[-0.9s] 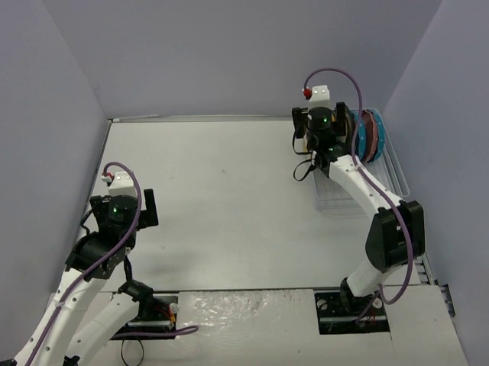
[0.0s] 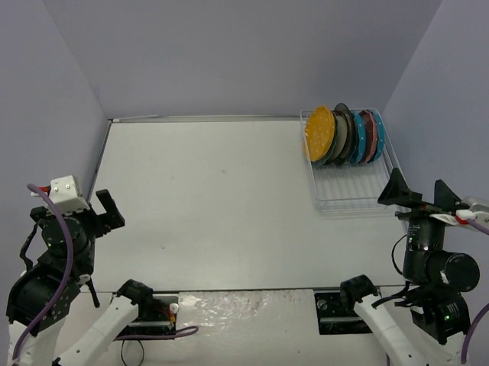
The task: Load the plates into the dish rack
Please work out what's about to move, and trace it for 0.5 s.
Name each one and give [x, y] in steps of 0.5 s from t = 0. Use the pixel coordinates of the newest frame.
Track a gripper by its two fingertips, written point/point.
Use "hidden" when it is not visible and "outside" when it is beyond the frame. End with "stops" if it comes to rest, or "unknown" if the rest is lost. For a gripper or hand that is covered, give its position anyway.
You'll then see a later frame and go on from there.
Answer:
robot's left gripper: [74, 209]/[114, 199] [81, 217]/[120, 209]
robot's right gripper: [396, 167]/[438, 178] [396, 186]/[440, 195]

